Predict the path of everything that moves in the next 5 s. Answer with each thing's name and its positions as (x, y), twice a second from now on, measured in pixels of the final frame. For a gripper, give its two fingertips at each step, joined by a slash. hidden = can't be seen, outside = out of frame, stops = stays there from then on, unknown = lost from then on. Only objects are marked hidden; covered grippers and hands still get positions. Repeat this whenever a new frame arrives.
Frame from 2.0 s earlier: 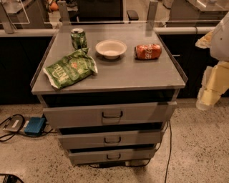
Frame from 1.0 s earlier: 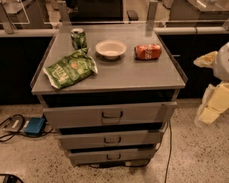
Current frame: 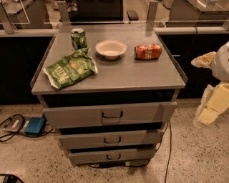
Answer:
robot gripper: (192, 63)/(197, 125) (193, 62)/(197, 124) (192, 62)/(197, 124) (193, 63)/(198, 123) (194, 60)/(199, 122) (191, 65)/(195, 118) (187, 76)/(189, 106) (188, 74)/(191, 108) (194, 59)/(200, 123) (194, 57)/(199, 120) (195, 57)/(200, 119)

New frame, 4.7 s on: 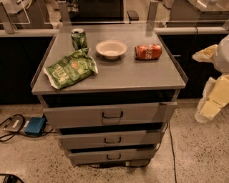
robot gripper: (194, 57)/(199, 120) (196, 57)/(201, 119) (197, 55)/(202, 117) (197, 53)/(203, 115) (198, 52)/(204, 114) (199, 50)/(206, 113) (200, 48)/(208, 111) (200, 47)/(208, 111) (200, 46)/(209, 111) (199, 45)/(208, 110) (200, 44)/(209, 109)

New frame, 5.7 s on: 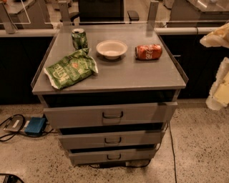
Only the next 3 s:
robot gripper: (201, 41)/(211, 107) (202, 39)/(213, 103) (202, 40)/(212, 103) (203, 36)/(214, 100) (205, 34)/(216, 98) (206, 31)/(217, 95) (207, 28)/(219, 91)

